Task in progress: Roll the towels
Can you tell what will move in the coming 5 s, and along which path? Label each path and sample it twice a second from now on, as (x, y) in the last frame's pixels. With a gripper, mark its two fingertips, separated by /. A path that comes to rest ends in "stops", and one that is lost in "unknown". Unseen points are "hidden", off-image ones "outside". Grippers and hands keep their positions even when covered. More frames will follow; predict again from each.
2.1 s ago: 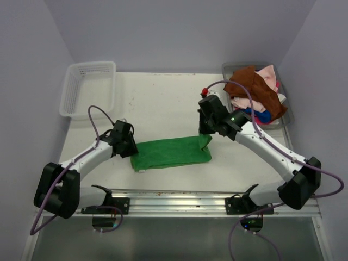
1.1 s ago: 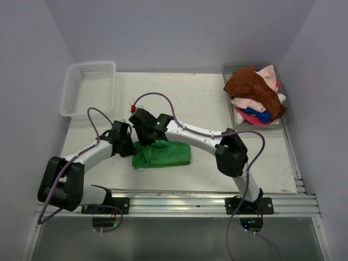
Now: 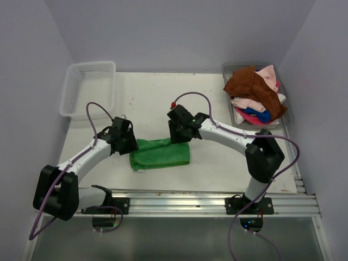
green towel: (160, 154) (160, 154) (160, 154) (160, 154) (160, 154) (158, 152) (158, 152) (161, 154) (164, 155) (167, 154) (169, 150)
robot's left gripper: (131, 151)/(138, 148) (135, 151)/(135, 151) (128, 157)/(131, 155) (129, 147)/(137, 143) (136, 144)/(136, 144) (129, 142)/(133, 140) (127, 145)/(135, 142) (138, 154)/(141, 153) (152, 133)/(157, 133) (155, 131)/(159, 132) (158, 142)/(161, 142)
robot's right gripper: (173, 142)/(179, 141) (172, 140)/(178, 139) (169, 138)/(174, 137) (165, 139)/(169, 138) (169, 138)/(174, 137) (172, 138)/(176, 137) (175, 137)/(179, 136) (181, 142)/(184, 141) (181, 172)/(185, 171) (177, 159)/(180, 158) (178, 158)/(181, 157)

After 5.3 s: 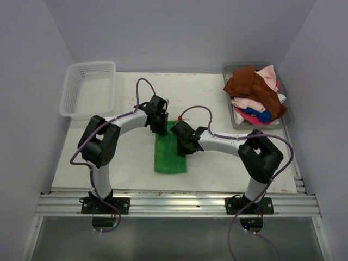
robot's left gripper: (163, 133)/(167, 133) (159, 137)/(160, 137) (155, 165)/(155, 165) (159, 165)/(159, 165) (153, 166)/(158, 165) (148, 169)/(155, 168) (151, 171)/(154, 171) (150, 171)/(155, 171) (150, 172)/(156, 171) (152, 173)/(152, 173) (153, 167)/(153, 167)
robot's right gripper: (180, 153)/(183, 153) (180, 152)/(182, 152) (182, 164)/(183, 164) (180, 167)/(181, 167) (180, 165)/(187, 164) (180, 172)/(187, 172) (178, 173)/(183, 173) (178, 173)/(182, 173) (178, 174)/(181, 174) (179, 174)/(179, 174) (181, 168)/(181, 168)

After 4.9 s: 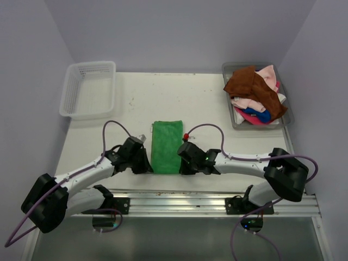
green towel: (167, 148) (167, 144) (167, 141) (167, 141) (166, 141) (167, 140) (167, 139) (168, 137) (169, 140) (171, 147) (172, 148)
robot's left gripper: (152, 171)/(152, 171) (155, 157)/(155, 157) (153, 151)/(153, 151) (149, 148)/(156, 146) (153, 150)/(153, 150) (157, 149)/(157, 149) (158, 148)/(158, 148) (158, 145)/(158, 145) (158, 141)/(158, 141) (159, 142)/(159, 142) (154, 130)/(159, 130)
robot's right gripper: (181, 171)/(181, 171) (179, 160)/(179, 160) (180, 152)/(180, 152) (176, 148)/(182, 148) (176, 149)/(178, 149) (175, 148)/(177, 148) (174, 144)/(175, 144) (172, 142)/(174, 141) (174, 145)/(176, 145) (168, 159)/(170, 159) (162, 154)/(171, 149)

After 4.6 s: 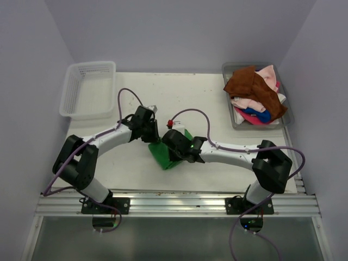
robot's left gripper: (158, 141)/(160, 140) (147, 129)/(152, 128) (138, 138)/(143, 137) (139, 151)/(150, 148) (147, 155)/(157, 150) (152, 154)/(155, 152) (151, 152)/(151, 152) (150, 153)/(150, 153) (146, 152)/(153, 148) (147, 149)/(150, 147) (151, 148)/(153, 148)
robot's right gripper: (169, 156)/(172, 155) (158, 158)/(167, 151) (160, 165)/(167, 157) (166, 160)/(166, 160) (164, 162)/(164, 162) (164, 163)/(164, 163) (155, 167)/(163, 159) (156, 166)/(162, 159) (160, 162)/(160, 162) stops

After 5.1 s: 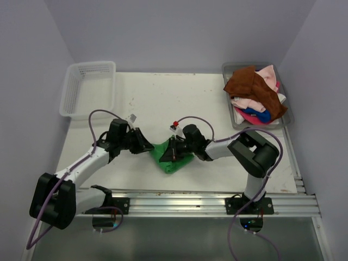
robot's left gripper: (152, 148)/(154, 147) (157, 149)/(158, 148) (162, 151)/(163, 150) (165, 150)/(166, 149) (165, 150)/(166, 150) (166, 150)/(167, 150) (167, 150)/(168, 150) (167, 150)/(168, 150) (167, 150)/(169, 150) (153, 143)/(163, 138) (153, 156)/(165, 151)
robot's right gripper: (160, 161)/(160, 161) (161, 160)/(161, 160) (162, 161)/(164, 161) (167, 160)/(170, 158) (166, 161)/(167, 160) (172, 163)/(172, 163) (170, 163)/(172, 161) (165, 166)/(171, 159) (170, 163)/(171, 162) (168, 163)/(171, 162) (164, 163)/(166, 163)

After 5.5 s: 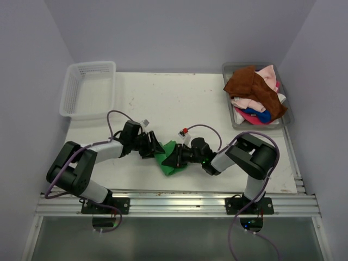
robot's left gripper: (158, 155)/(165, 152) (157, 154)/(162, 152) (156, 155)/(161, 153) (155, 155)/(160, 152) (151, 153)/(162, 148) (152, 152)/(165, 146) (155, 155)/(164, 151) (156, 154)/(161, 151) (156, 154)/(160, 152) (155, 154)/(160, 152) (151, 152)/(164, 146)
robot's right gripper: (162, 164)/(164, 164) (162, 163)/(170, 160) (159, 169)/(168, 162) (159, 169)/(164, 163) (167, 164)/(168, 163) (166, 162)/(168, 161) (162, 164)/(163, 164) (162, 164)/(171, 160) (150, 169)/(158, 160) (159, 165)/(160, 163) (168, 159)/(170, 158)

